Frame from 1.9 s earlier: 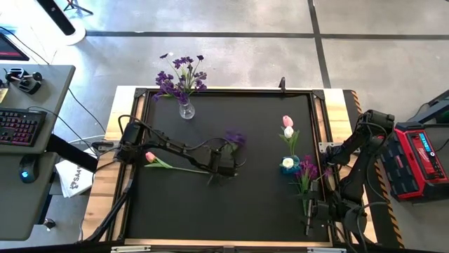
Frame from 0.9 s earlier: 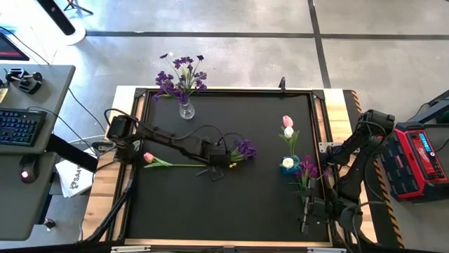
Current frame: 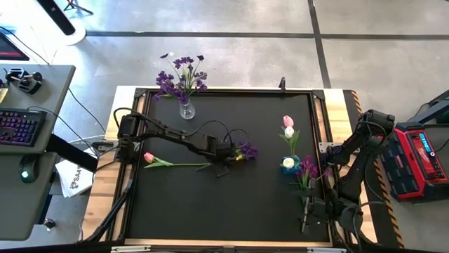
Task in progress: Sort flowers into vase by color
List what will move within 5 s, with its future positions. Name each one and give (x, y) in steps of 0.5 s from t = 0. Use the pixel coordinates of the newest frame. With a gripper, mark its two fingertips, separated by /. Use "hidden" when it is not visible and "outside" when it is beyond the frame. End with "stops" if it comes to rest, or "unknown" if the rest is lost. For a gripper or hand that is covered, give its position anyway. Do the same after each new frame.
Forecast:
purple flower sprig: (236, 155) (237, 128) (204, 102) (197, 84) (199, 84) (198, 84) (198, 89) (199, 94) stops
left gripper: (214, 162)/(216, 164) (219, 138)/(220, 141) (194, 114)/(196, 117) (190, 97)/(191, 99) (191, 97)/(192, 99) (190, 97)/(192, 100) (184, 94)/(192, 102) (170, 90)/(183, 103) (170, 91)/(184, 104) (183, 92)/(193, 101) (186, 89)/(195, 100)

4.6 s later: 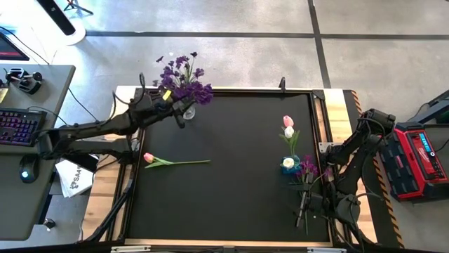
purple flower sprig: (196, 96) (195, 94) (194, 93) (192, 92) (191, 92) (190, 91) (190, 91) (190, 91) (189, 91) (187, 91) (185, 90)
left gripper: (186, 92)/(196, 100) (187, 89)/(194, 100) (187, 86)/(193, 99) (188, 82)/(192, 98) (184, 88)/(188, 102) (180, 94)/(185, 105) (172, 94)/(177, 105) (170, 89)/(175, 99) (175, 85)/(179, 95) (171, 86)/(175, 96) (167, 87)/(171, 97)
right gripper: (289, 205)/(290, 185) (289, 205)/(290, 185) (289, 205)/(290, 185) (289, 205)/(290, 185) (289, 205)/(290, 185) (289, 205)/(290, 185) (288, 204)/(290, 185) (286, 204)/(290, 185) (285, 206)/(287, 186) (281, 205)/(283, 186) (278, 205)/(279, 187)

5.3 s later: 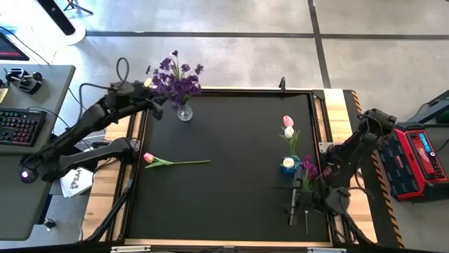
blue glass vase: (290, 165) (290, 165) (286, 165) (279, 163) (272, 161) (265, 159) (265, 159) (265, 159) (268, 160) (268, 162) (269, 164)
pale pink tulip: (290, 136) (290, 136) (288, 137) (267, 139) (242, 142) (217, 145) stops
white tulip: (290, 143) (290, 142) (280, 141) (261, 144) (240, 148) (220, 153) stops
white tulip: (288, 162) (288, 151) (266, 148) (252, 143) (242, 138) (231, 132) stops
left gripper: (164, 87)/(168, 98) (161, 98)/(165, 107) (161, 104)/(165, 112) (161, 106)/(165, 115) (162, 107)/(165, 116) (162, 109)/(166, 118) (163, 110)/(167, 119) (163, 111)/(167, 120) (171, 123)/(172, 133) (187, 148)/(185, 159) (212, 164)/(210, 175)
right gripper: (276, 204)/(276, 187) (244, 180)/(244, 168) (214, 174)/(214, 162) (216, 168)/(216, 156) (226, 160)/(225, 149) (236, 153)/(235, 142) (247, 158)/(248, 143) (253, 159)/(255, 145) (256, 161)/(258, 151) (256, 163)/(258, 154) (257, 166)/(259, 157)

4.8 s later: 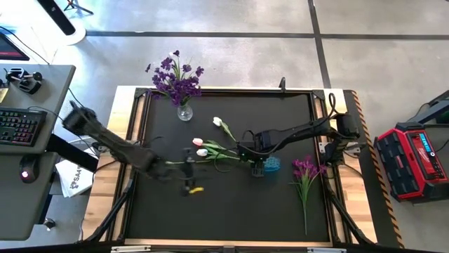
pink tulip: (170, 162) (170, 162) (170, 162) (170, 162) (170, 162) (170, 162) (170, 164) (170, 167) (168, 172) stops
pale pink tulip: (217, 148) (217, 148) (217, 149) (217, 149) (216, 150) (216, 151) (215, 156) (213, 161) stops
white tulip: (220, 155) (220, 156) (220, 156) (219, 157) (218, 157) (217, 158) (216, 162) (214, 167) (210, 171) (210, 171) (209, 168)
white tulip: (230, 134) (230, 134) (230, 134) (230, 135) (229, 136) (227, 141) (223, 147) (220, 151) (216, 153) stops
left gripper: (203, 169)/(201, 179) (226, 156)/(224, 169) (228, 146)/(227, 160) (228, 142)/(227, 157) (228, 139)/(225, 154) (228, 143)/(224, 157) (227, 150)/(224, 163) (223, 155)/(221, 168) (217, 155)/(215, 170) (210, 157)/(206, 172) (205, 154)/(203, 170)
right gripper: (257, 165)/(259, 157) (257, 167)/(260, 158) (257, 168)/(260, 160) (256, 169)/(259, 161) (256, 170)/(258, 161) (256, 170)/(257, 162) (255, 170)/(256, 162) (255, 171)/(256, 162) (253, 171)/(253, 163) stops

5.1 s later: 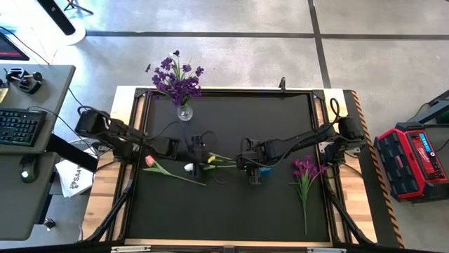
blue glass vase: (260, 167) (260, 167) (260, 167) (260, 167) (257, 164) (250, 160) (249, 156) stops
pale pink tulip: (211, 160) (211, 161) (211, 162) (211, 162) (212, 162) (216, 151) (217, 144) (228, 143) (230, 142) (228, 138) (229, 137)
white tulip: (208, 167) (208, 170) (209, 172) (211, 170) (212, 166) (216, 156) (216, 148) (226, 150) (227, 148) (227, 142) (228, 140)
white tulip: (214, 155) (213, 156) (212, 159) (212, 159) (212, 157) (213, 145) (216, 138) (225, 136) (226, 132) stops
left gripper: (204, 154)/(203, 170) (202, 153)/(199, 168) (204, 159)/(200, 173) (207, 159)/(203, 171) (212, 158)/(210, 166) (220, 150)/(218, 156) (222, 145)/(220, 151) (234, 146)/(232, 151) (234, 141)/(231, 147) (228, 135)/(225, 145) (226, 135)/(222, 146)
right gripper: (250, 170)/(250, 162) (250, 170)/(250, 162) (250, 170)/(250, 162) (250, 170)/(250, 162) (248, 167)/(249, 158) (244, 160)/(246, 152) (245, 156)/(247, 148) (250, 156)/(253, 148) stops

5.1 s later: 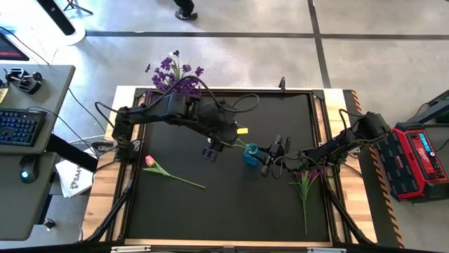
blue glass vase: (252, 155) (252, 155) (252, 155) (252, 156) (253, 159) (255, 163) stops
pale pink tulip: (229, 137) (232, 136) (235, 135) (237, 137) (237, 141) (238, 145) (243, 141) (249, 135) (255, 128) stops
white tulip: (228, 140) (231, 138) (234, 137) (236, 139) (237, 145) (238, 151) (242, 146) (246, 139) (250, 132) (251, 129) (251, 129)
left gripper: (226, 134)/(221, 146) (224, 134)/(218, 146) (230, 140)/(225, 151) (229, 146)/(226, 158) (219, 154)/(218, 166) (209, 162)/(210, 174) (216, 148)/(217, 160) (223, 136)/(222, 148) (230, 125)/(228, 137) (230, 125)/(228, 135) (232, 129)/(229, 136)
right gripper: (249, 154)/(253, 146) (249, 154)/(253, 146) (249, 154)/(253, 146) (250, 155)/(253, 148) (251, 159)/(255, 151) (252, 163)/(256, 154) stops

